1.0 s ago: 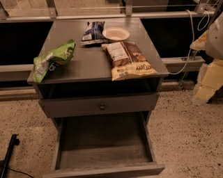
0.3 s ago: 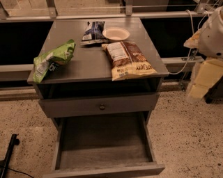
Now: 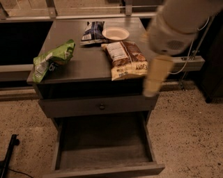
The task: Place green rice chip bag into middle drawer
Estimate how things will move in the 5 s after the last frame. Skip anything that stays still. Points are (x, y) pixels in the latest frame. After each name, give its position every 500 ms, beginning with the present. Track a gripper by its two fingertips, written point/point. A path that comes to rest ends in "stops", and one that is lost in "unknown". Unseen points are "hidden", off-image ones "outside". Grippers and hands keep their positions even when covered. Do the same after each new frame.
green rice chip bag: (54, 60) (54, 60) (54, 60) (54, 60) (54, 60) (54, 60) (53, 60) (52, 61) (55, 64) (53, 64) (51, 64)
robot gripper: (149, 95)/(141, 38) (104, 101)/(92, 41) (106, 99)/(95, 40) (95, 84)/(75, 31) (81, 73)/(56, 25) (69, 79)/(44, 37) (65, 76)/(46, 43) (65, 68)/(54, 48) (65, 64)/(59, 51) (65, 62)/(59, 48) (65, 60)/(59, 44)

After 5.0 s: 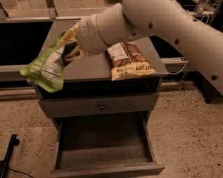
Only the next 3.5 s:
green rice chip bag: (51, 64) (73, 92) (92, 119) (97, 130) (103, 134) (108, 135) (111, 136) (110, 147)
robot gripper: (65, 60)/(59, 44) (84, 85)/(79, 74) (99, 111)/(95, 104) (103, 122)/(101, 117) (108, 128)/(107, 123) (114, 131)/(113, 126) (117, 132)/(116, 128) (118, 144)/(120, 116)

